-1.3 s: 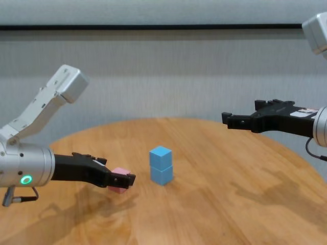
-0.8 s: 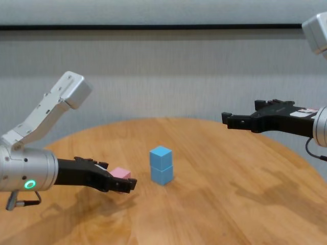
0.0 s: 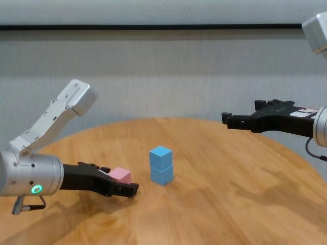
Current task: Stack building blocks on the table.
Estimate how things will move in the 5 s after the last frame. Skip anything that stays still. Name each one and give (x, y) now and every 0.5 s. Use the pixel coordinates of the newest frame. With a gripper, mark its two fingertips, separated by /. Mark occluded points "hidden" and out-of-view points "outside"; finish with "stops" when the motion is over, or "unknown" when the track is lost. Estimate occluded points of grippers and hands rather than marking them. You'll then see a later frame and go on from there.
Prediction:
pink cube: (119, 180) (119, 180) (114, 175) (111, 156) (122, 137) (141, 134) (154, 130) (160, 129) (160, 134) (161, 137) (161, 139)
robot's left gripper: (108, 167)/(134, 182) (110, 169)/(130, 180) (110, 167)/(123, 174) (107, 147)/(118, 153) (119, 130)/(129, 137) (138, 125)/(148, 132) (150, 121)/(160, 128) (156, 120)/(166, 127) (157, 125)/(167, 132) (156, 129)/(167, 136) (156, 131)/(167, 138)

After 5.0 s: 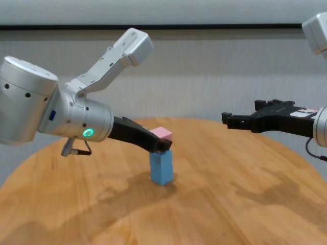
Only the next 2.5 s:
robot's left gripper: (156, 131)/(167, 138) (157, 133)/(168, 140) (154, 125)/(172, 135) (132, 106)/(158, 120) (97, 104)/(124, 118) (86, 106)/(114, 119)

